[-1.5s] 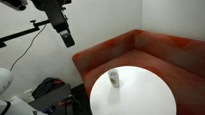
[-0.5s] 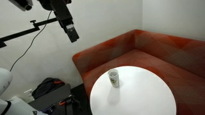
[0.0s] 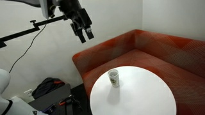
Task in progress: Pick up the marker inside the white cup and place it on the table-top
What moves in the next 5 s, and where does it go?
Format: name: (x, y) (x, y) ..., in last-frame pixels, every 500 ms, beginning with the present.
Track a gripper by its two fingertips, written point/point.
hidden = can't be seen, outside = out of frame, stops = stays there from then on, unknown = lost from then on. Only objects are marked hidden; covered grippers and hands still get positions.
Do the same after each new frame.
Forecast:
gripper: (92, 38)/(85, 42) (104, 49)/(94, 51) (108, 58)/(99, 58) (111, 61)/(100, 62) (111, 61)/(101, 62) (112, 62)/(102, 64) (114, 64)/(103, 65) (115, 68)/(108, 68) (116, 70)/(110, 71) stops

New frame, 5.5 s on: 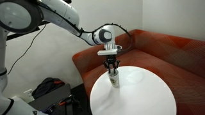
grey marker with blue cap: (114, 80) (114, 80) (114, 80) (114, 80) (114, 80) (114, 79) (112, 76) (109, 69) (107, 65) (109, 70) (116, 76)
gripper: (115, 73)/(110, 73) (115, 74)/(110, 74) (115, 75)/(111, 75) (115, 76)/(111, 75) (114, 76)/(112, 76) (114, 76)/(112, 76) (112, 72)/(110, 72) (109, 64)/(106, 64) (105, 59)/(103, 59) (106, 64)/(103, 63) (113, 71)/(111, 70)

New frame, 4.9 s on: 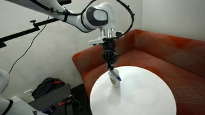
grey marker with blue cap: (115, 75) (122, 79) (136, 82) (141, 84) (152, 85) (155, 89) (155, 95) (154, 102) (153, 107) (152, 109) (151, 110)
gripper: (112, 70)/(110, 69) (118, 74)/(116, 73) (131, 78)/(129, 76) (135, 79)/(133, 78) (144, 81)/(143, 79) (149, 85)/(147, 83) (147, 91)/(146, 89) (147, 99)/(146, 97) (145, 104)/(144, 101) (146, 107)/(142, 98) (148, 99)/(142, 87)

